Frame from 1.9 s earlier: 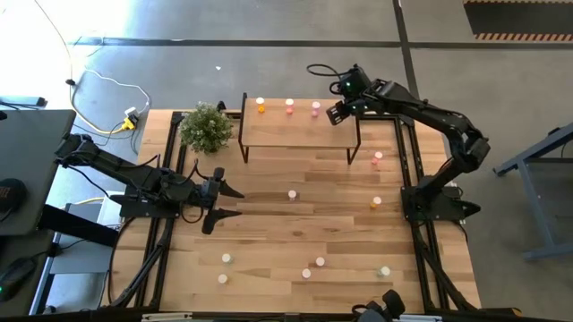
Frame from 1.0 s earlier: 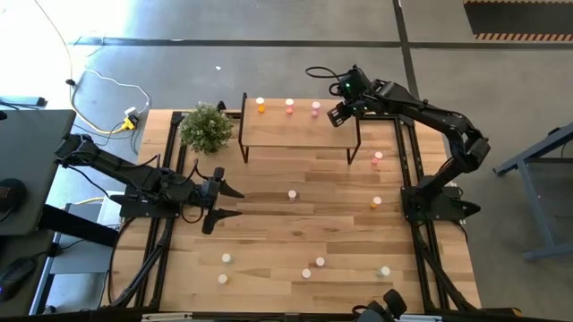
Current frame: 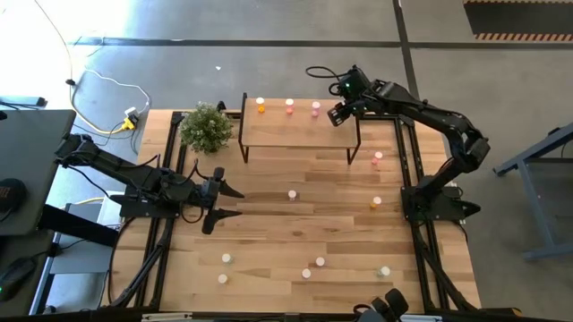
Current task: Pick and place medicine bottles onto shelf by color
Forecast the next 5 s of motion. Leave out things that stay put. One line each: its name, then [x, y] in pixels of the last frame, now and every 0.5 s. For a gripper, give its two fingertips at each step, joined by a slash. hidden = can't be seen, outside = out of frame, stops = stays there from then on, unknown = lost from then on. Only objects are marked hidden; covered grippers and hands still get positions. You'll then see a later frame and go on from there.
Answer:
robot's left gripper: [244, 198]/[242, 213] [244, 198]/[242, 213] [243, 198]/[242, 213] [238, 201]/[235, 216] [230, 216]/[224, 231] [223, 228]/[217, 243] [213, 240]/[205, 255] [206, 252]/[198, 267] [208, 264]/[201, 280] [213, 272]/[207, 287] [221, 275]/[216, 290]
robot's right gripper: [338, 111]/[346, 105] [336, 103]/[345, 98] [336, 104]/[345, 97] [335, 165]/[342, 157] [335, 201]/[343, 193] [339, 217]/[346, 208] [333, 227]/[339, 218] stops

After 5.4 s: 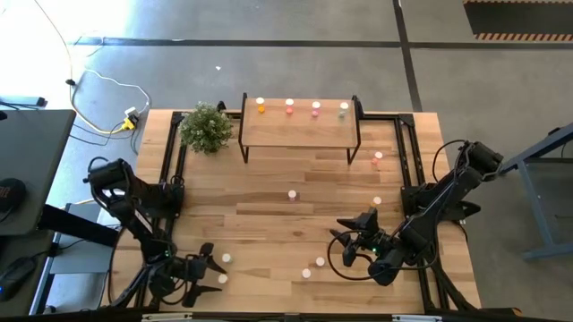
orange bottle with white cap: [223, 279] [223, 279] [224, 280] [225, 282] [227, 284] [238, 265] [253, 227] [259, 177] [259, 150] [259, 123] [260, 122]
robot's left gripper: [227, 274]/[222, 289] [230, 272]/[226, 288] [229, 275]/[226, 285] [229, 278]/[227, 285] [231, 285]/[228, 293] [241, 273]/[238, 281] [259, 222]/[258, 231] [263, 168]/[265, 176] [257, 128]/[260, 134] [261, 118]/[264, 123] [261, 118]/[265, 123]

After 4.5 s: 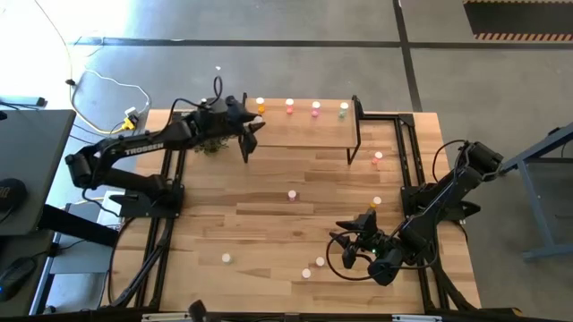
robot's left gripper: [261, 118]/[264, 123] [261, 118]/[265, 123] [262, 117]/[265, 122] [262, 117]/[265, 122] [261, 117]/[265, 123] [259, 114]/[265, 122] [260, 112]/[265, 120] [256, 105]/[262, 114] [254, 137]/[257, 148] [252, 181]/[251, 192] [244, 212]/[240, 225]
robot's right gripper: [330, 233]/[336, 224] [330, 233]/[336, 224] [330, 233]/[336, 224] [330, 233]/[336, 224] [330, 233]/[336, 224] [330, 233]/[336, 224] [330, 233]/[336, 224] [330, 233]/[336, 224] [331, 235]/[337, 226] [336, 246]/[341, 236] [344, 261]/[348, 251]

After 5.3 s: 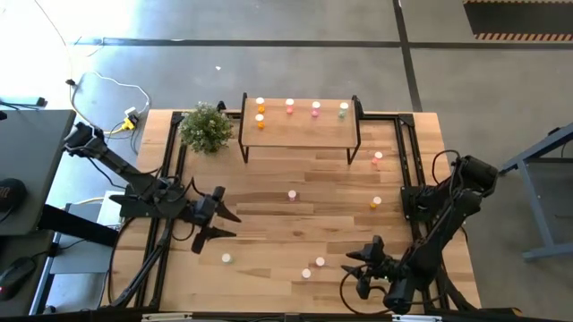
coral pink bottle with white cap: [320, 262] [320, 262] [320, 262] [320, 262] [320, 262] [320, 262] [320, 261] [321, 261] [314, 236] [307, 210] [301, 185]
robot's right gripper: [342, 266]/[346, 256] [339, 272]/[344, 259] [332, 278]/[336, 265] [326, 277]/[330, 263] [321, 273]/[325, 260] [316, 268]/[321, 256] [315, 265]/[319, 254] [316, 263]/[318, 257] [316, 263]/[318, 256] [305, 238]/[308, 231] [296, 187]/[299, 180]

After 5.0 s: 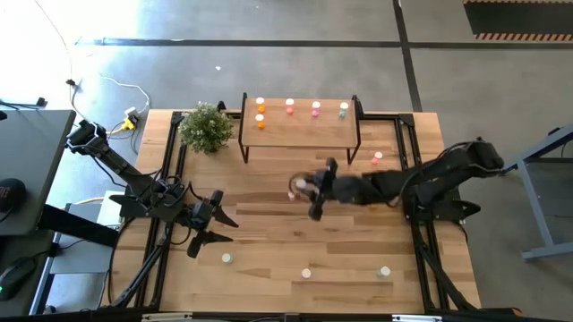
coral pink bottle with white cap: [301, 185] [295, 145] [293, 122] [288, 119] [286, 120] [288, 120] [289, 119] [288, 122] [286, 127] [288, 125] [289, 123]
robot's left gripper: [238, 228]/[233, 240] [244, 214]/[241, 227] [250, 192]/[249, 204] [252, 182]/[251, 193] stops
robot's right gripper: [296, 187]/[299, 180] [291, 146]/[293, 140] [289, 123]/[291, 117] [282, 121]/[285, 115] [282, 122]/[286, 117] [287, 121]/[290, 116] [286, 122]/[290, 117] [287, 127]/[291, 122] [284, 128]/[287, 123] [286, 119]/[291, 115] [285, 120]/[289, 116]

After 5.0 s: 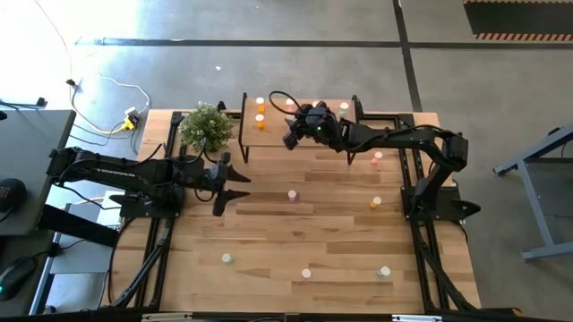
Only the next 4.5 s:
robot's left gripper: [250, 182]/[250, 193] [251, 182]/[250, 193] [251, 182]/[250, 193] [251, 182]/[250, 193] [251, 182]/[250, 193] [251, 182]/[250, 193] [251, 181]/[250, 193] [245, 192]/[243, 203] [233, 214]/[229, 225] [218, 231]/[214, 243]
robot's right gripper: [285, 120]/[289, 116] [287, 120]/[292, 116] [285, 123]/[289, 119] [285, 123]/[289, 119] [284, 125]/[290, 119] [284, 122]/[291, 115] [286, 115]/[294, 108] [292, 154]/[297, 144] [298, 197]/[303, 187] [306, 211]/[312, 202]

